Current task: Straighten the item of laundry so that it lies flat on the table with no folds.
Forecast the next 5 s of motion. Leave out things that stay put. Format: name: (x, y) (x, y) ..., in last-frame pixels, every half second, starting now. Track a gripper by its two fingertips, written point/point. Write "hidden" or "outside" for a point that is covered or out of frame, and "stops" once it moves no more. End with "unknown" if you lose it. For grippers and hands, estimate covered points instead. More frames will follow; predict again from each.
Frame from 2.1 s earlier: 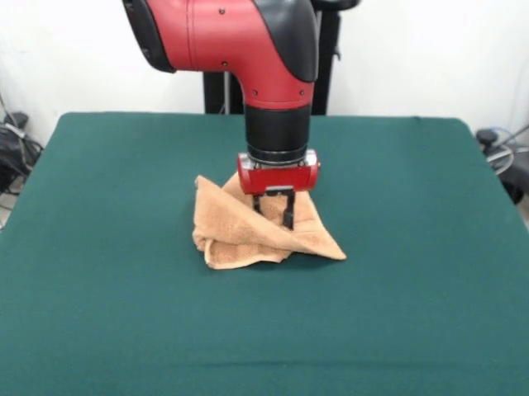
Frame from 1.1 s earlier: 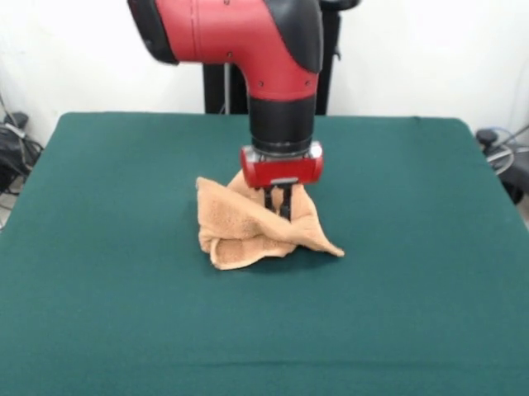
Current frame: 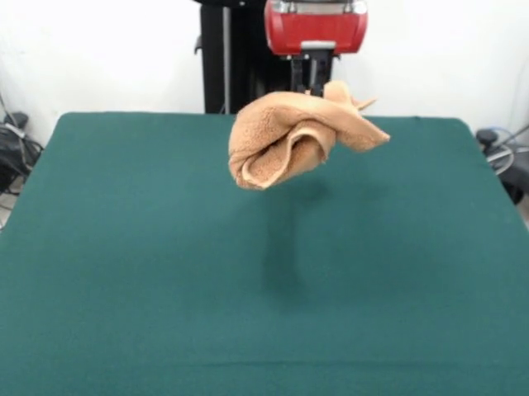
peach towel: (297, 134) (303, 160) (299, 225) (298, 231) stops
gripper: (312, 114)/(311, 114) (325, 106)/(323, 107) (346, 105)/(311, 108) (348, 104)/(313, 108) (363, 115)/(328, 119) (383, 164)/(348, 170) (375, 196)/(344, 203) (369, 206)/(341, 213) (366, 208)/(339, 216) (360, 210)/(333, 215) (358, 216)/(329, 220)

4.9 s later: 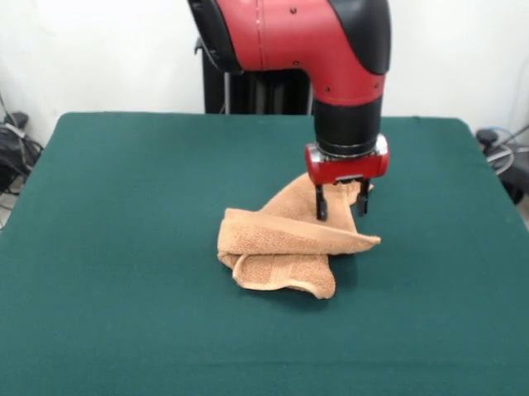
gripper: (360, 213)/(331, 218) (349, 222)/(319, 224) (333, 212)/(303, 212) (334, 209)/(304, 208) (333, 211)/(303, 210) (333, 211)/(304, 206) (329, 208)/(302, 201) (314, 212)/(288, 203) (312, 201)/(286, 193) (305, 186)/(277, 177) (301, 189)/(274, 179)

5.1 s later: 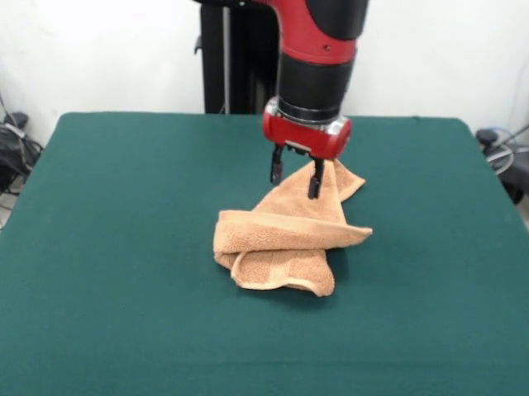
peach towel: (292, 229) (292, 229) (292, 229) (288, 229) (287, 229) (286, 229) (285, 229) (290, 225) (298, 195) (300, 158) (301, 154)
gripper: (313, 198)/(285, 189) (330, 215)/(301, 206) (310, 225)/(282, 215) (277, 241)/(251, 230) (279, 244)/(253, 234) (272, 242)/(259, 237) (266, 239)/(265, 239) (274, 228)/(272, 228) (295, 153)/(293, 153) (292, 123)/(291, 123) (291, 124)/(289, 124)

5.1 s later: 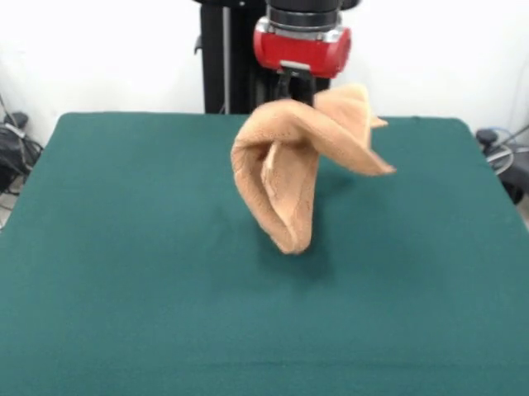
peach towel: (301, 153) (302, 180) (303, 206) (303, 206) (303, 206) (303, 206) (303, 206) (303, 206) (303, 206) (305, 209) (308, 215)
gripper: (307, 126)/(294, 123) (324, 125)/(292, 120) (317, 125)/(286, 120) (354, 137)/(321, 131) (342, 167)/(310, 161) (343, 193)/(315, 182) (354, 193)/(333, 176) (352, 193)/(333, 176) (346, 198)/(327, 180) (333, 232)/(314, 214) (329, 249)/(311, 232)

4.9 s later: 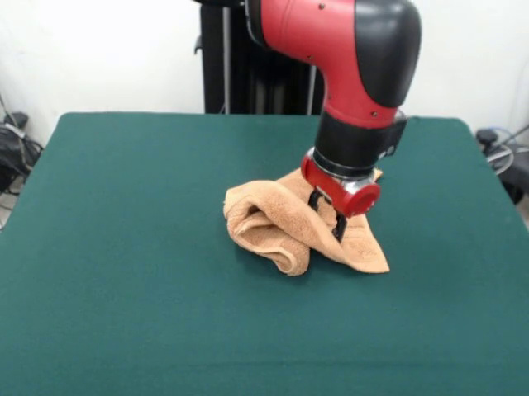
gripper: (328, 246)/(310, 229) (330, 250)/(312, 232) (338, 248)/(319, 231) (371, 225)/(348, 209) (369, 226)/(345, 209) (348, 239)/(326, 221) (345, 242)/(323, 224) (328, 245)/(308, 227) (322, 256)/(303, 238) (320, 261)/(300, 243) (310, 257)/(304, 252)

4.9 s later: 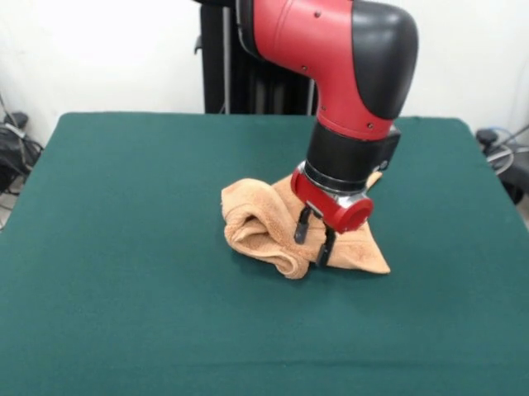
gripper: (314, 260)/(302, 249) (307, 254)/(307, 254) (307, 254)/(307, 254) (309, 242)/(309, 242) (345, 191)/(345, 191) (345, 160)/(345, 160) (313, 184)/(313, 184) (334, 203)/(315, 187) (324, 206)/(305, 189) (321, 214)/(304, 196) (329, 221)/(314, 202)

